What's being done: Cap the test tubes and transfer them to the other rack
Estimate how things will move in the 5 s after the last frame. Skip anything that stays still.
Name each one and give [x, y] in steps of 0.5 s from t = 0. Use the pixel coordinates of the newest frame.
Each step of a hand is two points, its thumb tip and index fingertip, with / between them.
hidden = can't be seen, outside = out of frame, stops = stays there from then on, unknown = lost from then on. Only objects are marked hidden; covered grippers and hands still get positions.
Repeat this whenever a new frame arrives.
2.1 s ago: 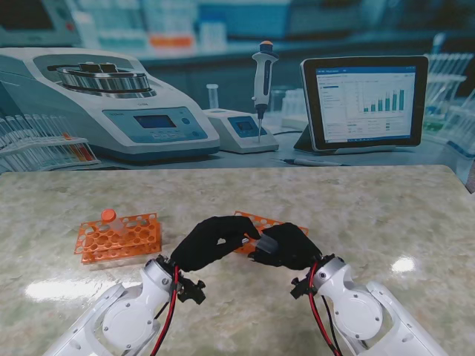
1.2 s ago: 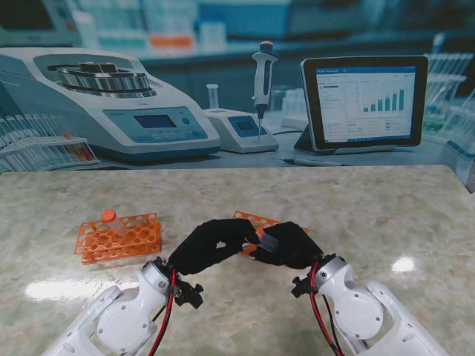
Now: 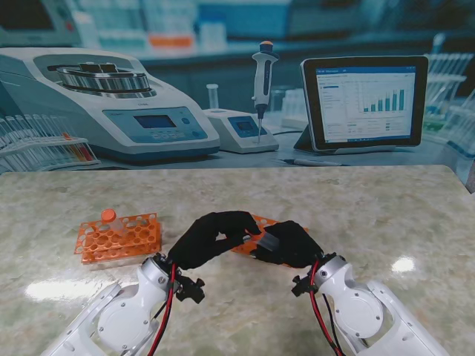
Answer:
left hand: [248, 237]/[260, 232] [250, 238]/[261, 227] [252, 239]/[263, 222] [255, 241]/[264, 220] [256, 243]/[266, 222] [258, 242]/[265, 226] [257, 244]/[264, 227] [257, 245]/[263, 227] [258, 245]/[265, 228] stops

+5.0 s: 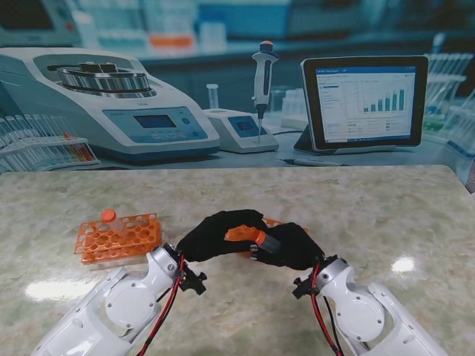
left hand: [256, 248]/[267, 231] [254, 247]/[268, 235] [252, 247]/[266, 241] [254, 247]/[266, 240] [256, 243]/[269, 226] [256, 245]/[267, 220] [257, 248]/[266, 220] [259, 246]/[266, 224] [260, 245]/[267, 225] [259, 247]/[268, 227] [258, 249]/[270, 229]

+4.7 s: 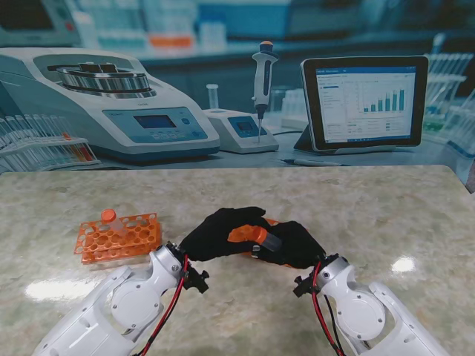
left hand: [259, 248]/[269, 228] [257, 249]/[270, 229] [252, 244]/[270, 237] [253, 244]/[269, 241] [257, 248]/[268, 226] [257, 246]/[265, 221] [258, 244]/[263, 222] [259, 244]/[264, 223] [257, 246]/[266, 224] [257, 246]/[268, 225] [252, 241]/[271, 234]

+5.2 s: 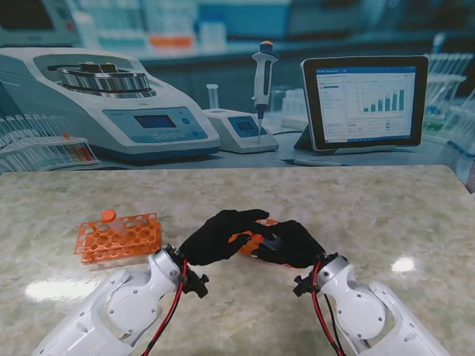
left hand: [249, 237]/[272, 238] [251, 237]/[270, 231] [257, 248]/[268, 224] [259, 249]/[267, 224] [259, 247]/[268, 224] [260, 245]/[268, 225] [257, 248]/[269, 228] [249, 241]/[270, 242] [246, 244]/[264, 244] [257, 250]/[270, 232] [257, 249]/[266, 222]

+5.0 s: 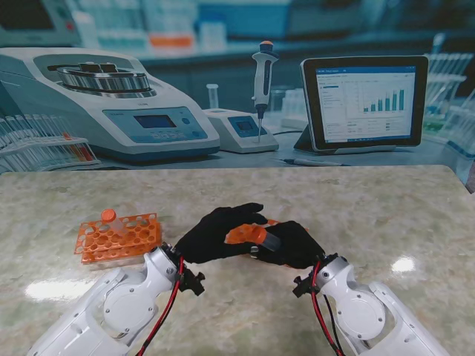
left hand: [257, 249]/[266, 222] [258, 247]/[265, 225] [258, 248]/[265, 226] [257, 248]/[266, 227] [254, 249]/[268, 234] [255, 250]/[271, 242] [261, 252]/[275, 242] [262, 251]/[275, 244] [264, 252]/[272, 245] [263, 250]/[271, 244] [261, 249]/[269, 240]

